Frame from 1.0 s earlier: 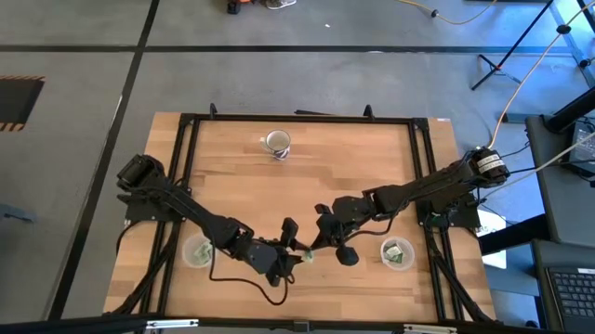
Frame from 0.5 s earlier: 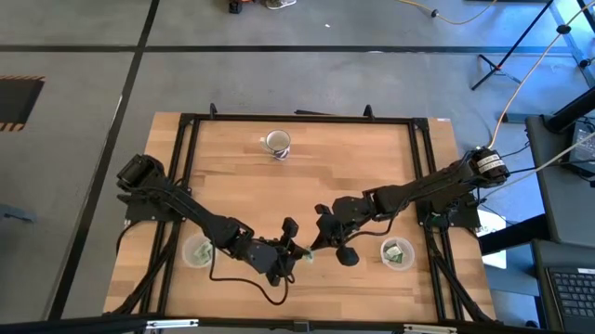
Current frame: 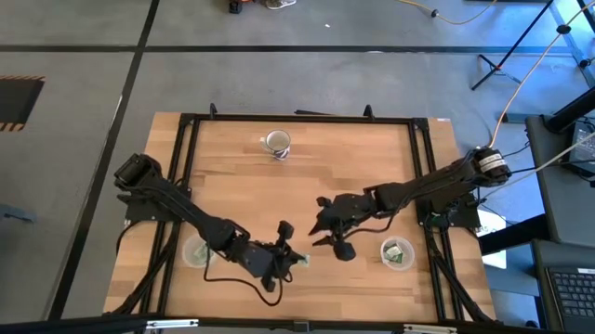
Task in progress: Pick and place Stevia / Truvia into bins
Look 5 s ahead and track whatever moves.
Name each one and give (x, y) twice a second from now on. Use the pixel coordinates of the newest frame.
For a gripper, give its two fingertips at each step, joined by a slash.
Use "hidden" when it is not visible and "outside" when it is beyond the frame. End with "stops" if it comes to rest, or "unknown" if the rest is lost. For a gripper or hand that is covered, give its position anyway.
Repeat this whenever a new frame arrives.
small green sweetener packet: (304, 261) (257, 255) hidden hidden hidden hidden (205, 251) stops
robot's left gripper: (304, 259)/(304, 259) (250, 264)/(250, 264) (201, 253)/(201, 253) (204, 252)/(204, 252) (204, 252)/(206, 254) (229, 223)/(231, 226) (264, 208)/(264, 210) (241, 174)/(241, 174) (227, 180)/(227, 180) (226, 184)/(226, 184) (233, 189)/(233, 190)
robot's right gripper: (313, 247)/(310, 238) (320, 236)/(316, 224) (319, 232)/(316, 220) (319, 233)/(316, 221) (320, 233)/(317, 221) (328, 223)/(325, 211) (348, 187)/(348, 175) (369, 177)/(371, 166) (381, 177)/(382, 167) (376, 179)/(377, 169) (372, 182)/(373, 172)

